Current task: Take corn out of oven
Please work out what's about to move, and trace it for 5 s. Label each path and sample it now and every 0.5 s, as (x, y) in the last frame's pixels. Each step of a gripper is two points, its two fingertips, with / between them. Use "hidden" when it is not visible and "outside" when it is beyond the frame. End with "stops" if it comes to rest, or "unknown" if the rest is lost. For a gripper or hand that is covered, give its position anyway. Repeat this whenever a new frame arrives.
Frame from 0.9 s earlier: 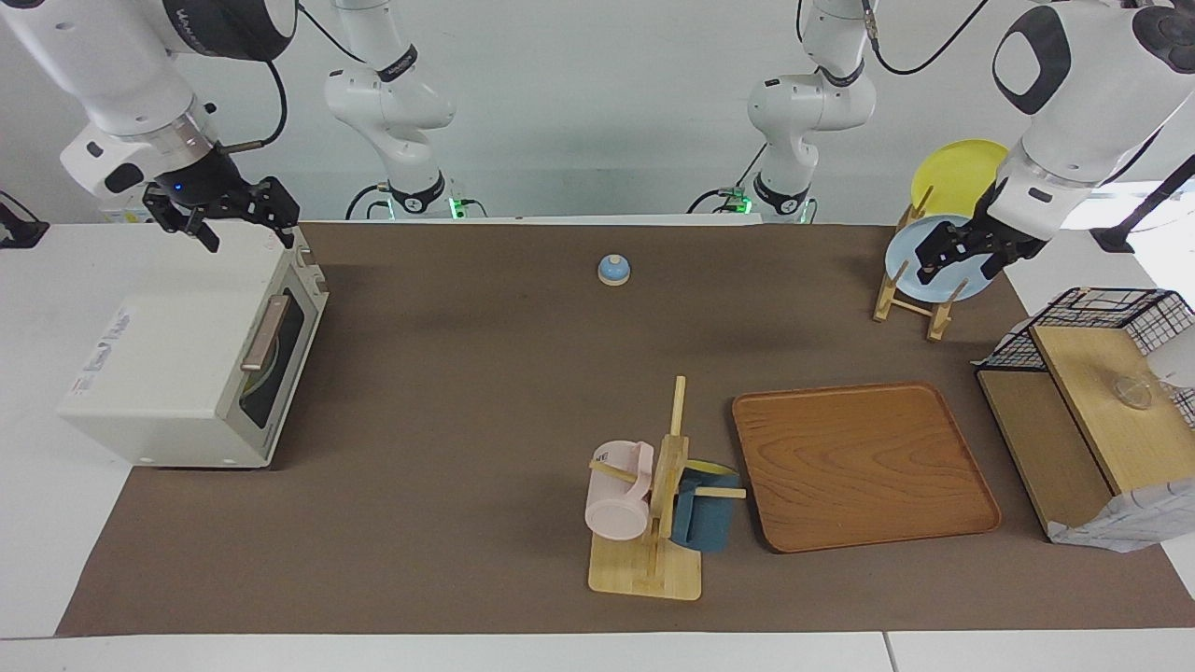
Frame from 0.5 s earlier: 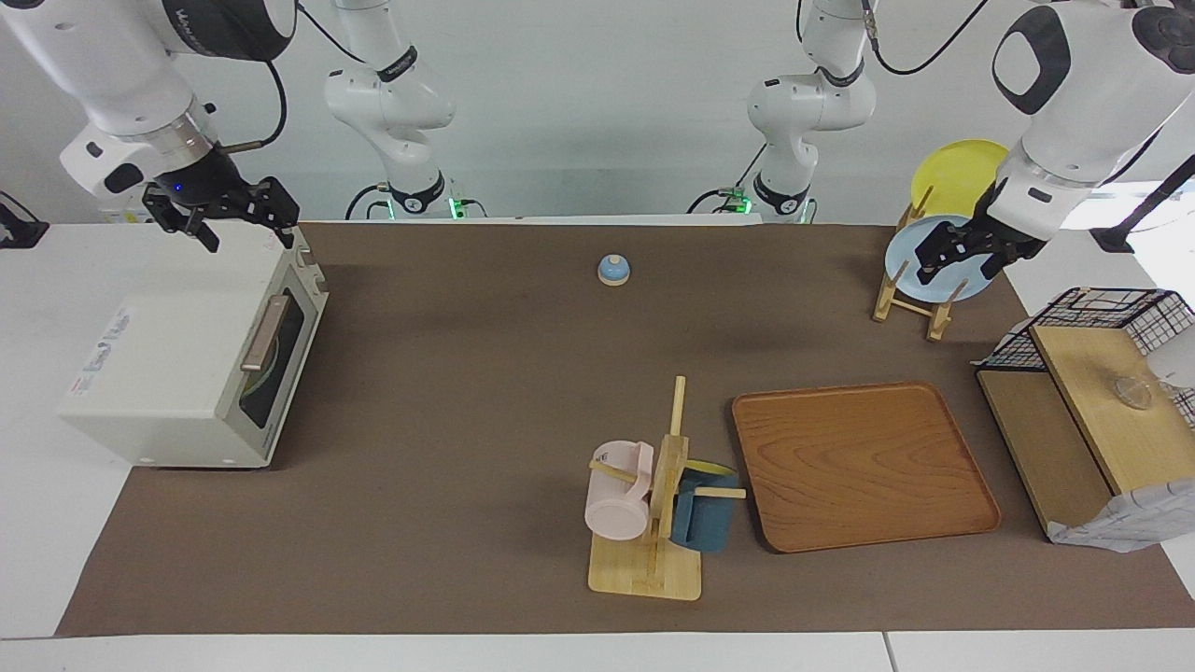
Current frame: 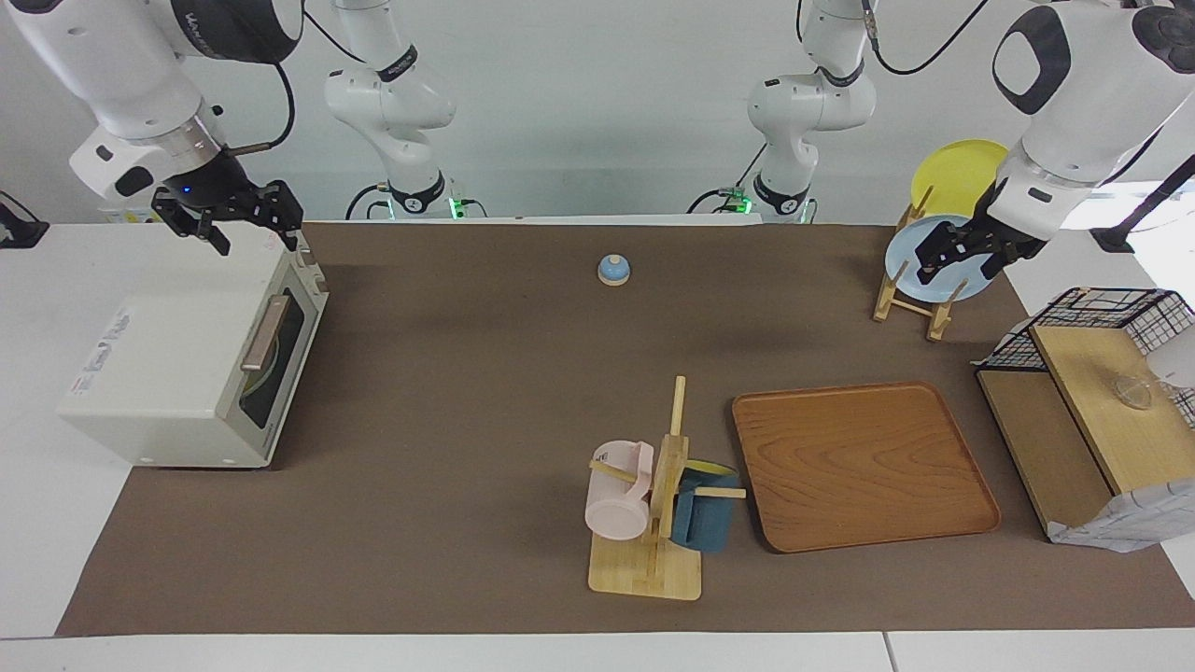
toaster oven door with glass window: (276, 355) (276, 355) (276, 355) (277, 355) (302, 366) (335, 380) stops
pale green plate: hidden hidden hidden hidden (250, 362) (265, 364) (273, 366) (278, 368) (278, 368) (296, 367) (339, 366)
yellow corn cob: hidden hidden hidden hidden (247, 362) (268, 360) (276, 362) (278, 364) (278, 364) (295, 364) (335, 366)
robot's right gripper: (236, 257)/(298, 253) (259, 307)/(266, 306) (271, 331)/(271, 331) (270, 335)/(271, 335) (338, 360)/(338, 360) (392, 406)/(392, 406) (396, 410)/(413, 407) (322, 345)/(364, 343) (318, 356)/(356, 353) (322, 361)/(339, 358) (386, 349)/(387, 349)

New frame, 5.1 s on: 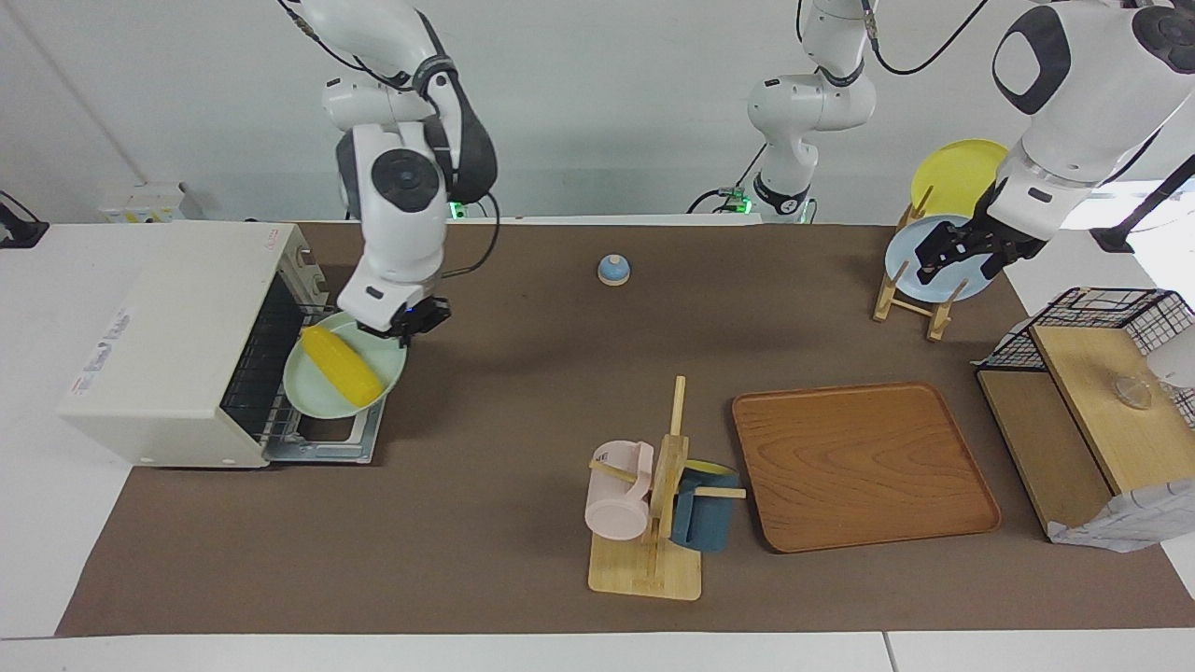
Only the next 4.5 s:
toaster oven door with glass window: (338, 386) (338, 386) (338, 386) (338, 386) (338, 386) (338, 386) (338, 386) (334, 384) (303, 365) (276, 355)
pale green plate: (345, 366) (551, 349) (613, 369) stops
yellow corn cob: (342, 366) (552, 347) (613, 367) (624, 371) (624, 371) (624, 372) (627, 377) (779, 417) (907, 484) (907, 485)
robot's left gripper: (928, 278)/(989, 271) (926, 278)/(988, 272) (921, 275)/(983, 268) (864, 299)/(919, 287) (677, 352)/(722, 337) (627, 370)/(671, 353) (612, 382)/(635, 371) (778, 426)/(805, 412) (888, 486)/(920, 478) (894, 439)/(950, 427)
robot's right gripper: (413, 343)/(414, 343) (608, 336)/(609, 336) (662, 361)/(665, 361) (619, 375)/(648, 379) (444, 376)/(455, 376) (398, 384)/(399, 384) (401, 390)/(401, 390) (396, 390)/(397, 390) (340, 357)/(341, 357) (276, 329)/(292, 326)

